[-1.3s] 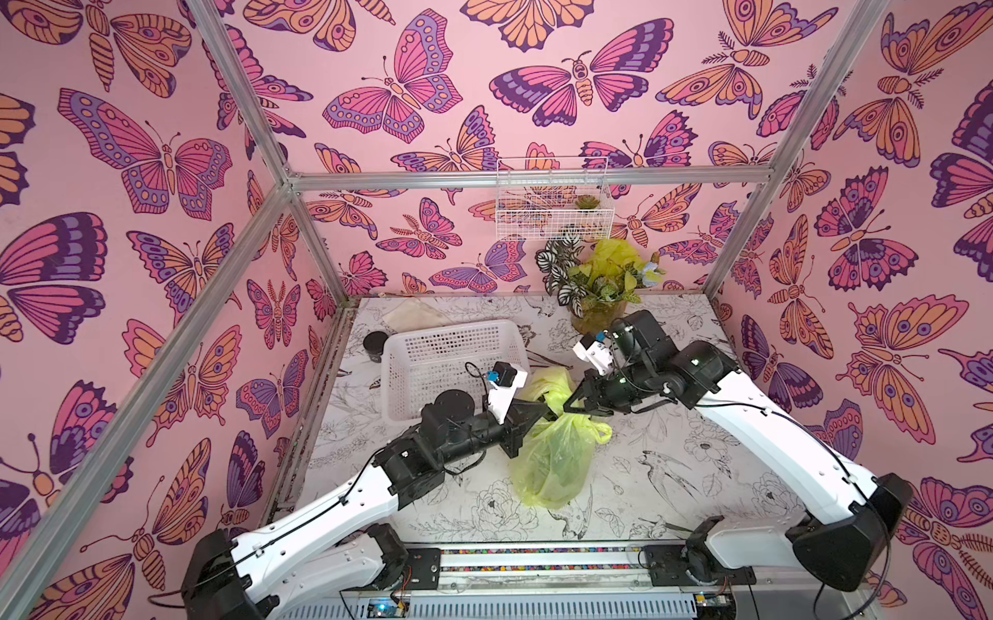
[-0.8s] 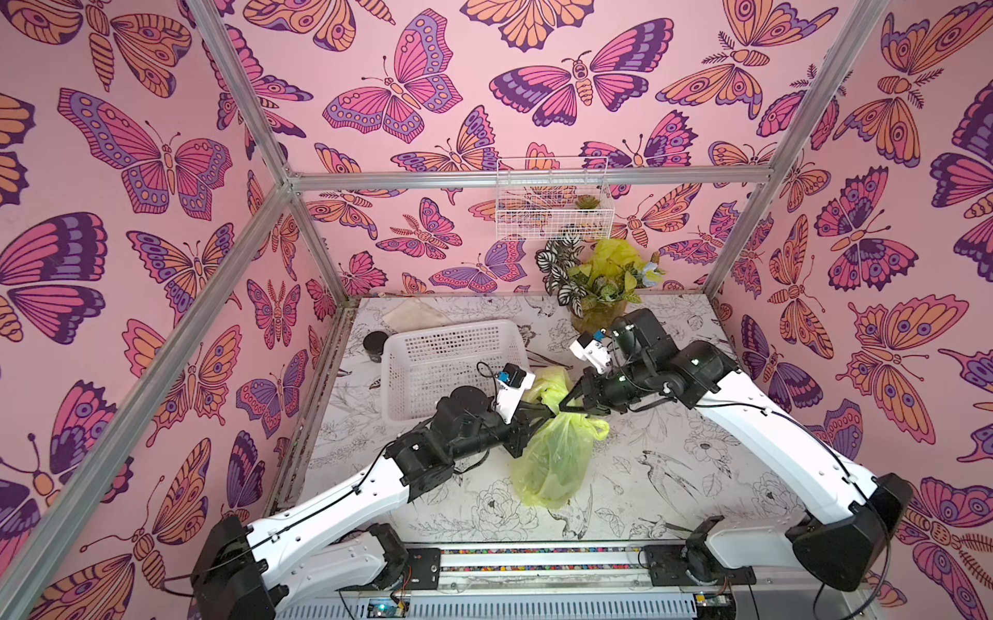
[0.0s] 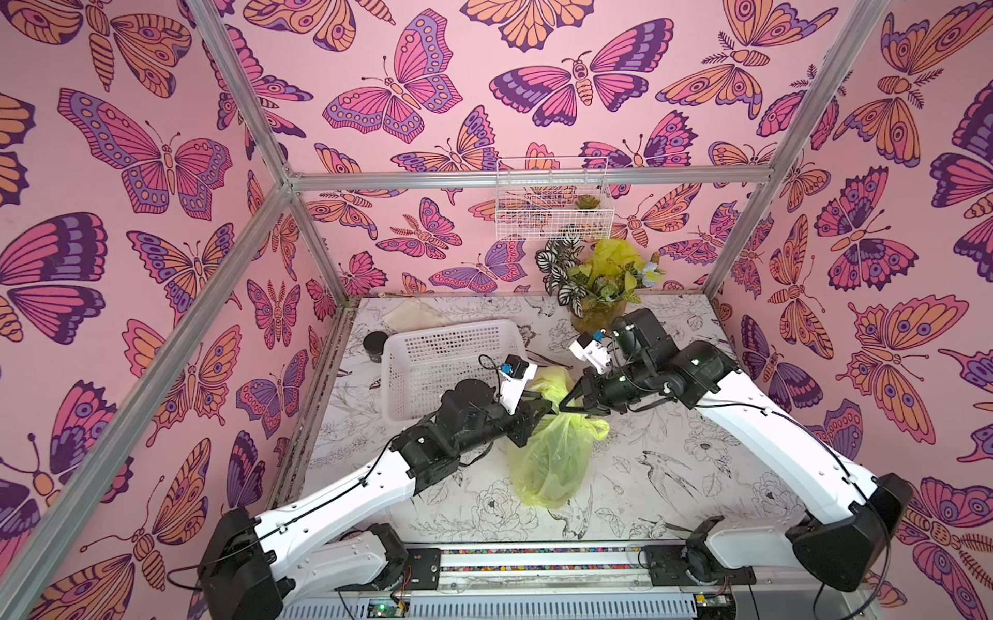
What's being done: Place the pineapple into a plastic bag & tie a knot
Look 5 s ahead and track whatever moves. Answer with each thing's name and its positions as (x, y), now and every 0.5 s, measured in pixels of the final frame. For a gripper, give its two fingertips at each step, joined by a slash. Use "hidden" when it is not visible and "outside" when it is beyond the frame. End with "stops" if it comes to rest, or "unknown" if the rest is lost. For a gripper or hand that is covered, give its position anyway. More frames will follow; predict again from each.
left gripper: (552, 403)/(559, 412) (547, 407)/(547, 412) (545, 408)/(543, 413) (543, 409)/(542, 414) (543, 409)/(541, 414) (530, 413)/(528, 417) (501, 419)/(499, 424) (498, 418)/(495, 428) (470, 423)/(461, 453) (385, 428)/(380, 447) (394, 416)/(389, 435)
right gripper: (559, 406)/(560, 409) (560, 404)/(561, 408) (574, 410)/(579, 417) (592, 418)/(601, 429) (593, 424)/(597, 429) (611, 418)/(614, 422) (629, 421)/(632, 426) (636, 421)/(641, 427) (649, 399)/(660, 409) (692, 390)/(701, 400) (680, 381)/(686, 392)

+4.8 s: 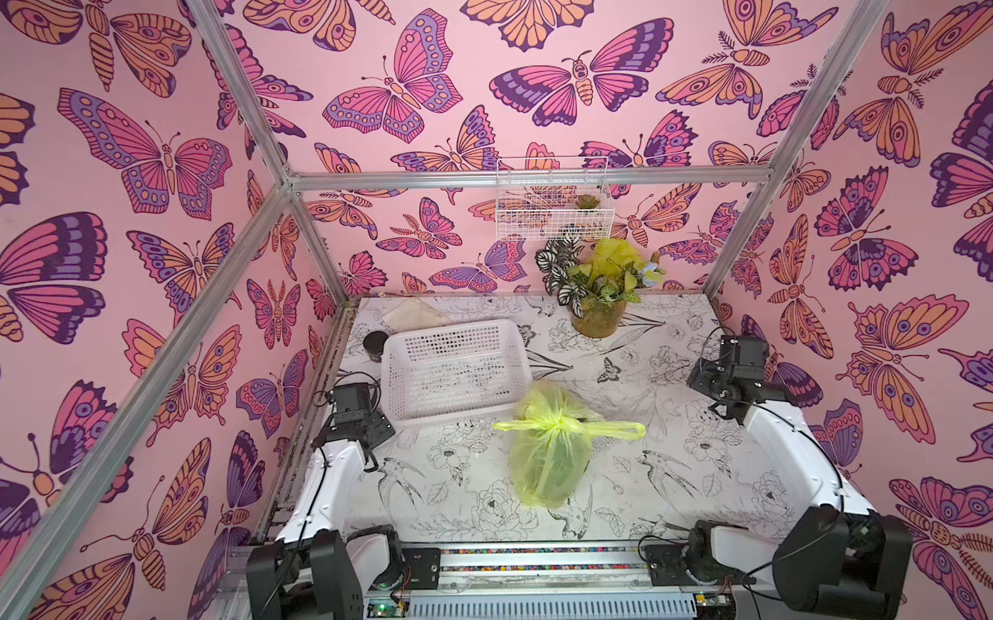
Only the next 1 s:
white plastic basket: (455, 370) (472, 362) (489, 352)
left gripper: (389, 422)/(382, 439) (402, 405)/(405, 428) (420, 393)/(423, 419)
right gripper: (690, 380)/(698, 389) (658, 382)/(662, 398) (643, 381)/(644, 404)

